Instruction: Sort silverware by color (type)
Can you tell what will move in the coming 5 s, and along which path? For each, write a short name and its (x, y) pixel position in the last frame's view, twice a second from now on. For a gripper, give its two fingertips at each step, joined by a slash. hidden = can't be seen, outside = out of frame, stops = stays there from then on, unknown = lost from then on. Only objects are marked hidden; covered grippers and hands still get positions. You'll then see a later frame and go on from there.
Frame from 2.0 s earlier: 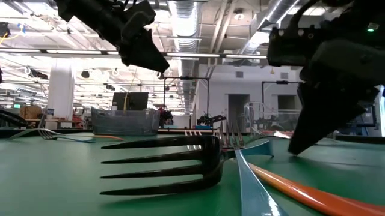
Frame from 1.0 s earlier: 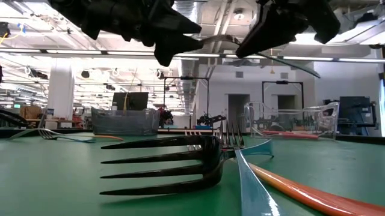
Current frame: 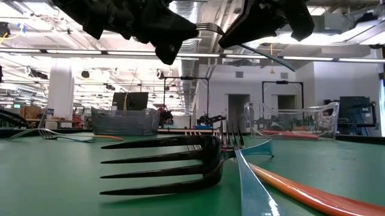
blue-handled fork: (238, 44) (164, 56) (141, 68) (118, 80) (119, 82) (115, 78) (119, 95) (123, 106) (126, 114) (129, 122) (126, 122)
robot's left gripper: (196, 31)/(195, 29) (166, 56)/(166, 56) (129, 80)/(129, 80) (112, 96)/(112, 96) (113, 86)/(113, 86) (107, 79)/(107, 79) (108, 94)/(108, 94) (135, 94)/(136, 95) (154, 76)/(160, 78) (144, 90)/(148, 94) (119, 103)/(121, 112)
robot's right gripper: (221, 45)/(220, 44) (229, 44)/(233, 40) (229, 54)/(235, 51) (250, 60)/(254, 57) (270, 62)/(275, 60) (287, 60)/(292, 57) (293, 56)/(297, 54) (297, 62)/(302, 60) (303, 67)/(309, 66) (313, 65)/(319, 64) (320, 70)/(326, 69)

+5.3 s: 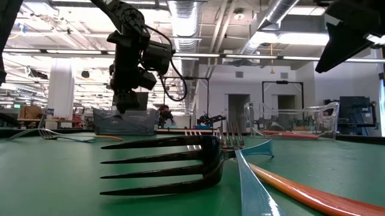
blue-handled fork: (125, 122) (127, 122) (129, 122) (143, 123) stops
gray plastic bin: (125, 122) (126, 122) (128, 122) (142, 122) stops
blue-handled fork: hidden hidden hidden hidden hidden hidden hidden hidden (381, 192) (347, 174) (313, 155)
robot's left gripper: (119, 104)/(121, 112) (109, 108)/(110, 117) (114, 110)/(114, 110) (128, 104)/(128, 104) (120, 99)/(121, 104) (126, 71)/(131, 73) (156, 50)/(160, 47) (153, 28)/(157, 23) (148, 12)/(152, 6) (154, 26)/(158, 21) (203, 28)/(206, 21)
robot's right gripper: (317, 72)/(322, 70) (318, 72)/(323, 70) (318, 73)/(323, 71) (315, 74)/(321, 73) (315, 77)/(319, 78) outside outside outside outside (342, 150)/(341, 150) (292, 98)/(292, 98)

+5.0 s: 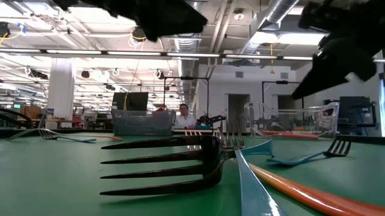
blue-handled fork: (313, 155) (313, 154) (313, 154) (301, 130) (271, 74) (247, 38) (229, 12) (218, 11) (209, 17) (200, 22) (199, 24)
blue-handled fork with dark tines: (194, 163) (193, 163) (192, 163) (199, 165) (220, 170) (224, 171) stops
blue-handled fork: (249, 178) (249, 178) (248, 178) (255, 178) (273, 179) (277, 179) stops
robot's left gripper: (203, 28)/(206, 21) (205, 31)/(208, 25) (201, 39)/(205, 34) (202, 39)/(205, 34) (193, 31)/(198, 27) (175, 20)/(175, 10) outside outside outside (205, 9)/(205, 6) (204, 9)/(204, 2)
robot's right gripper: (292, 98)/(292, 98) (323, 130)/(310, 128) (326, 170)/(312, 166) (320, 147)/(319, 147) (263, 72)/(263, 72) (228, 19)/(228, 19) outside (194, 1)/(194, 1) (193, 4)/(193, 4) (194, 6)/(194, 6) (195, 10)/(195, 10)

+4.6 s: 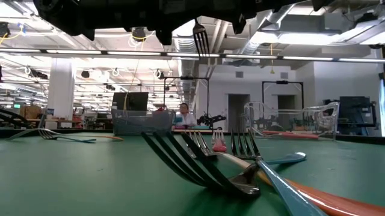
blue-handled fork: (198, 23) (199, 24) (200, 25) (190, 23) (169, 34) (153, 65) (140, 90) (140, 102) (141, 116) (141, 125) (141, 125)
robot's left gripper: (205, 8)/(205, 6) (205, 7)/(204, 1) outside outside (178, 50)/(178, 50) (153, 86)/(153, 86) (152, 89)/(152, 89) (149, 93)/(149, 93) (146, 92)/(148, 95) (174, 57)/(176, 56) (173, 47)/(174, 43)
robot's right gripper: (194, 6)/(194, 6) (196, 10)/(196, 11) (197, 7)/(197, 7) (197, 10)/(197, 10) (199, 25)/(202, 31) (203, 48)/(207, 52) (204, 49)/(208, 53) (203, 43)/(207, 49) (204, 41)/(208, 48) (215, 60)/(218, 66) (205, 57)/(208, 62)

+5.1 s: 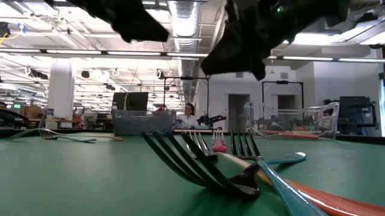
orange-handled fork: (65, 135) (65, 135) (65, 135) (65, 135) (65, 135) (65, 135) (63, 135) (61, 137) (60, 139) (60, 139) (57, 134)
robot's left gripper: (167, 40)/(168, 37) (137, 67)/(139, 67) (119, 93)/(121, 92) (111, 115)/(111, 111) (93, 129)/(92, 128) (95, 129)/(96, 130) (96, 139)/(97, 141) (94, 141)/(93, 143) (100, 121)/(100, 121) (62, 128)/(59, 129) (58, 145)/(57, 146)
robot's right gripper: (201, 66)/(204, 72) (168, 73)/(174, 78) (139, 80)/(149, 88) (148, 99)/(157, 104) (170, 83)/(176, 88) (170, 86)/(176, 90) (172, 87)/(177, 91) (171, 87)/(177, 91) (172, 88)/(177, 92) (172, 88)/(178, 93) (169, 85)/(175, 90)

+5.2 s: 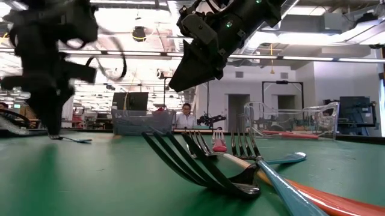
orange-handled fork: (55, 130) (55, 61) hidden hidden hidden hidden hidden hidden hidden hidden hidden
blue-handled fork: (67, 139) (67, 139) (67, 139) (67, 139) (67, 139) (67, 139) (67, 139) (67, 139) (67, 139) (67, 139) (82, 139)
robot's left gripper: (56, 135)/(56, 135) (48, 64)/(48, 64) outside outside outside outside (65, 11)/(59, 10) (66, 78)/(60, 78) (67, 121)/(60, 124) (59, 138)/(54, 142) (71, 141)/(67, 142)
robot's right gripper: (169, 85)/(175, 90) (173, 89)/(178, 93) (168, 83)/(174, 88) (164, 79)/(170, 85) (163, 79)/(170, 85) (164, 80)/(171, 86) (150, 65)/(158, 73) (147, 63)/(155, 72) (188, 56)/(193, 62) (202, 79)/(207, 83) (203, 80)/(208, 84)

